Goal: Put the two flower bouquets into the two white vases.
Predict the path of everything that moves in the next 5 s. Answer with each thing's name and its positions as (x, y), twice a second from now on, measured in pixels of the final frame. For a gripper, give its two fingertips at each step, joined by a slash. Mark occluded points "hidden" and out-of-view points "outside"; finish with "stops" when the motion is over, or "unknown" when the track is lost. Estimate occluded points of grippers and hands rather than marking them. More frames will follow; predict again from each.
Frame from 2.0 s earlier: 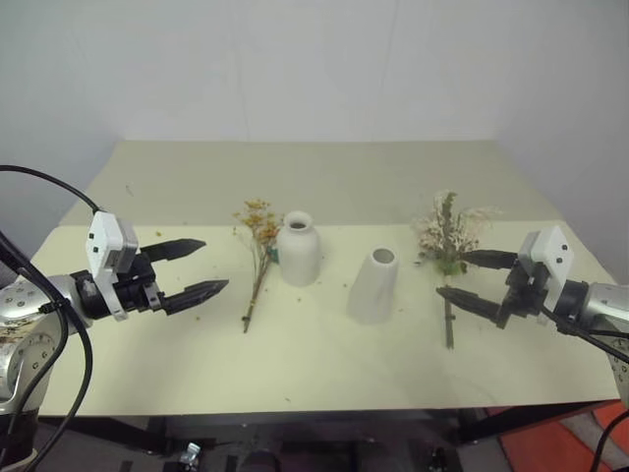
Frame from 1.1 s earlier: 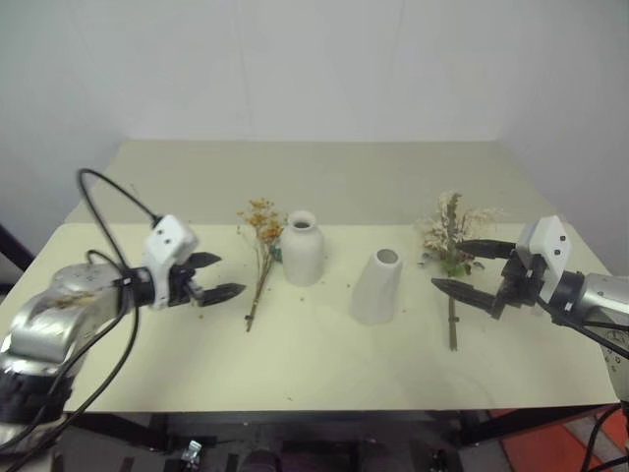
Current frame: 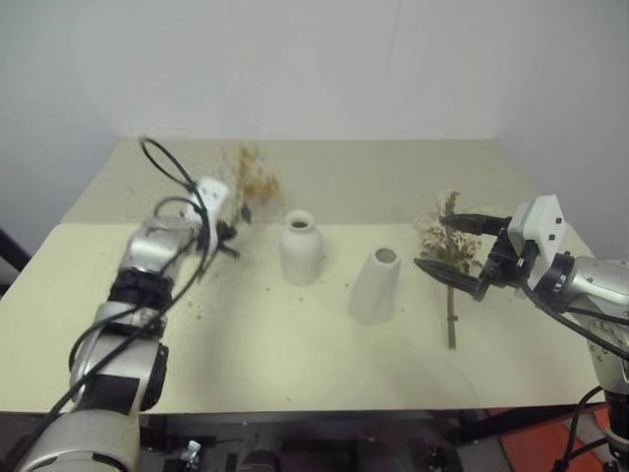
yellow flower bouquet: (250, 197) (270, 51) (300, 67) (310, 91) (314, 106) (304, 149) (295, 167) (302, 176) (300, 176) stops
left gripper: (234, 230)/(237, 234) (279, 95)/(285, 97) (309, 117)/(314, 119) (315, 154)/(320, 156) (316, 176)/(320, 179) (311, 193)/(316, 201) (267, 209)/(292, 232) (242, 228)/(260, 258) (259, 234)/(267, 278) (271, 223)/(277, 271) (271, 219)/(277, 266)
right gripper: (438, 219)/(413, 260) (437, 218)/(410, 257) (439, 220)/(412, 259) (441, 221)/(412, 258) (441, 224)/(413, 261) (441, 224)/(413, 260) (440, 226)/(412, 263) (457, 241)/(428, 269) (462, 260)/(440, 276) (449, 270)/(441, 276) (446, 264)/(440, 269)

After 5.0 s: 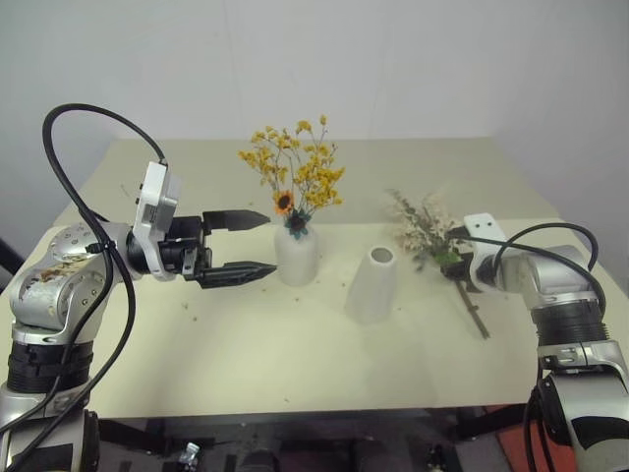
cream and pink flower bouquet: (437, 247) (475, 119) (444, 79) (423, 71) (412, 87) (402, 104) (399, 120) (385, 125) (381, 126) (381, 126) (394, 120)
left gripper: (271, 219)/(277, 266) (278, 212)/(283, 260) (286, 218)/(289, 262) (289, 220)/(291, 264) (289, 220)/(291, 264) (288, 220)/(290, 264) stops
right gripper: (446, 264)/(440, 269) (456, 177)/(451, 180) (422, 140)/(414, 144) (397, 139)/(388, 143) (386, 167)/(377, 171) (380, 182)/(371, 186) (387, 199)/(370, 201) (404, 203)/(371, 218) (397, 204)/(362, 224) (386, 201)/(355, 214) (380, 198)/(369, 204)

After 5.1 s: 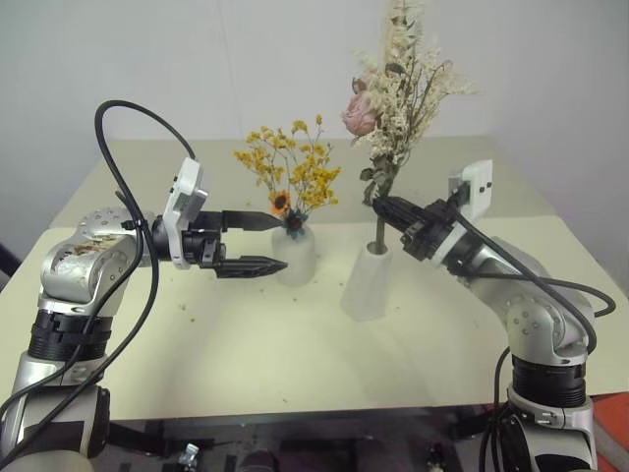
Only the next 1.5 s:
cream and pink flower bouquet: (397, 118) (408, 122) (405, 137) (385, 166)
right gripper: (378, 198)/(372, 203) (384, 204)/(378, 209) (379, 217)/(372, 223) (388, 227)/(372, 240)

